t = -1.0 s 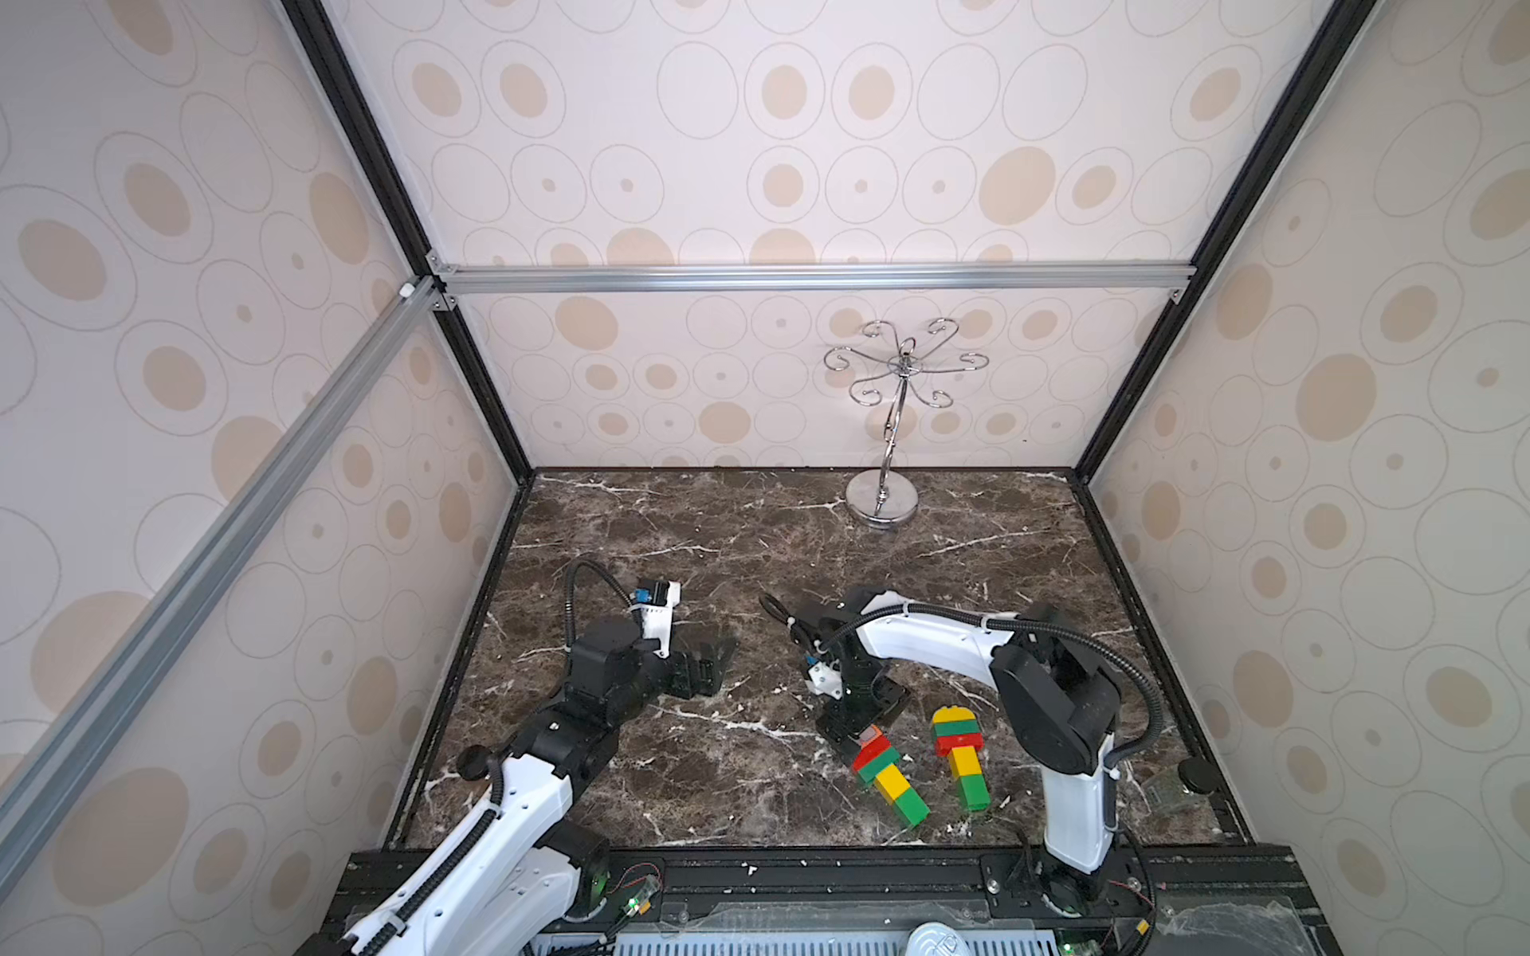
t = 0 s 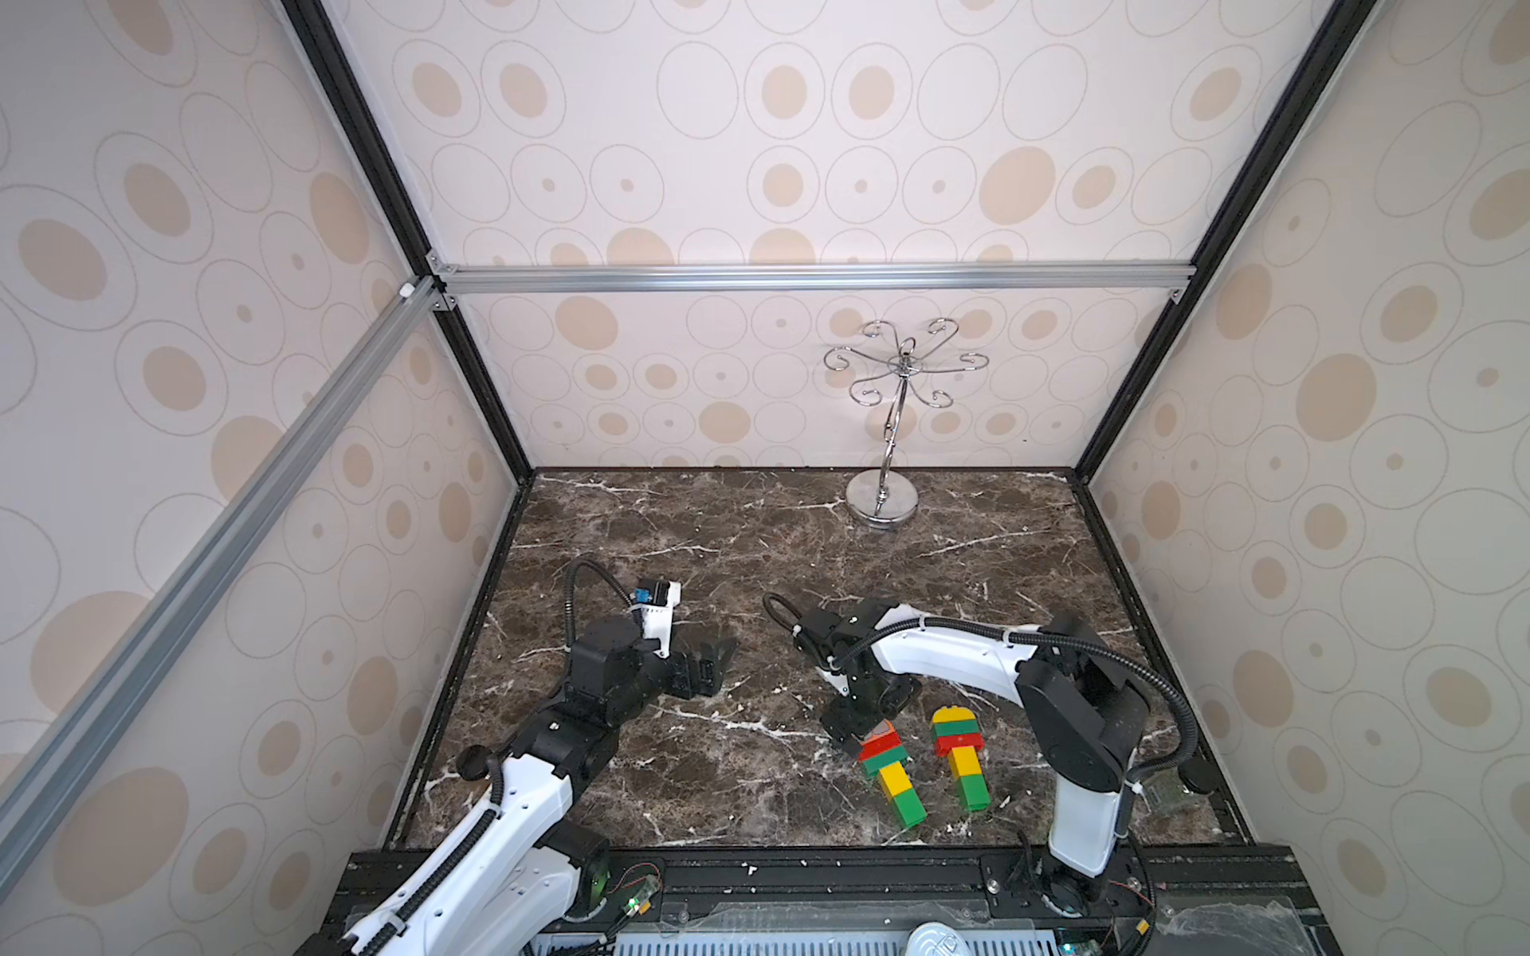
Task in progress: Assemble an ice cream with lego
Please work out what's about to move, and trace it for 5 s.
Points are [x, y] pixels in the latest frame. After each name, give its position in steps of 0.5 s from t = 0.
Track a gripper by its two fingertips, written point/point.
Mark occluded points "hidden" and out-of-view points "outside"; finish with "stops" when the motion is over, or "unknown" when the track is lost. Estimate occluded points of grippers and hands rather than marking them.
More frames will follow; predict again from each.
robot's left gripper: [678, 629]/[733, 641] [679, 629]/[734, 641] [673, 623]/[730, 634] [626, 598]/[690, 603] [568, 598]/[634, 589] [556, 605]/[622, 597] [567, 599]/[630, 594] stops
robot's right gripper: [850, 747]/[895, 706] [861, 741]/[907, 702] [845, 710]/[895, 678] [899, 638]/[953, 625] [965, 621]/[1025, 615] [978, 605]/[1038, 602] stops

